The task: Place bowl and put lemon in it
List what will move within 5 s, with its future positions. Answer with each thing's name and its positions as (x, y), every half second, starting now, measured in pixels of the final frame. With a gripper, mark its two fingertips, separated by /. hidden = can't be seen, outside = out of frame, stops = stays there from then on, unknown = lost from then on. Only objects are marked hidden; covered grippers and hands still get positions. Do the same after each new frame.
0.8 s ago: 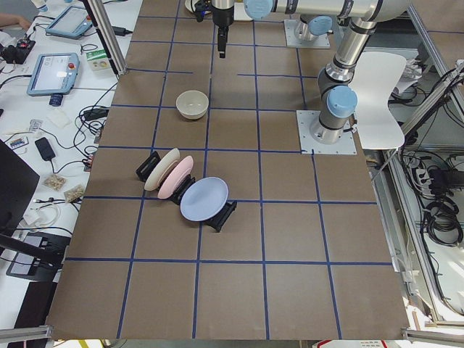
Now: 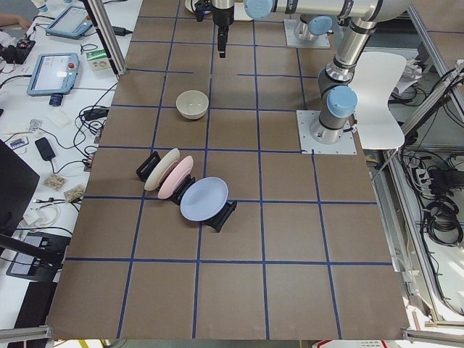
robot's left gripper: (223, 58)/(225, 44) (223, 58)/(225, 44) (223, 58)/(225, 44) (222, 59)/(224, 45) (221, 60)/(223, 46) (214, 69)/(216, 54) (194, 95)/(197, 80) (185, 115)/(190, 99) (185, 126)/(189, 111) (188, 122)/(189, 116) (186, 114)/(186, 114)
robot's right gripper: outside outside outside outside (208, 7)/outside (209, 10)/(209, 4) (207, 5)/(207, 0) outside outside outside (213, 8)/(216, 2)

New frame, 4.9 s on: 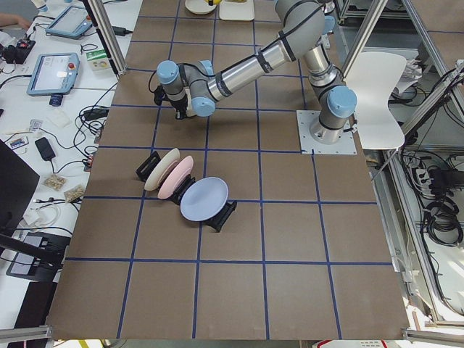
cream bowl: (191, 103) (199, 79) (206, 58) (208, 62) stops
yellow lemon: (212, 1) (213, 1) (213, 3) (212, 8) (212, 13) hidden hidden hidden (210, 66) stops
robot's left gripper: (186, 116)/(186, 116) (191, 92)/(191, 92) (206, 71)/(206, 71) (211, 75)/(211, 75) (208, 80)/(208, 78) (204, 81)/(205, 68) (197, 76)/(198, 61) (204, 64)/(206, 50) (216, 60)/(218, 45) (220, 59)/(222, 45) (224, 59)/(226, 45)
robot's right gripper: (213, 7)/(216, 2) (213, 8)/(216, 2) (213, 12)/(217, 7) (214, 18)/(218, 12) (210, 30)/(213, 25) (210, 51)/(211, 45) (211, 62)/(212, 56) (210, 71)/(211, 64) (211, 73)/(213, 63) (208, 45)/(210, 36) (222, 6)/outside

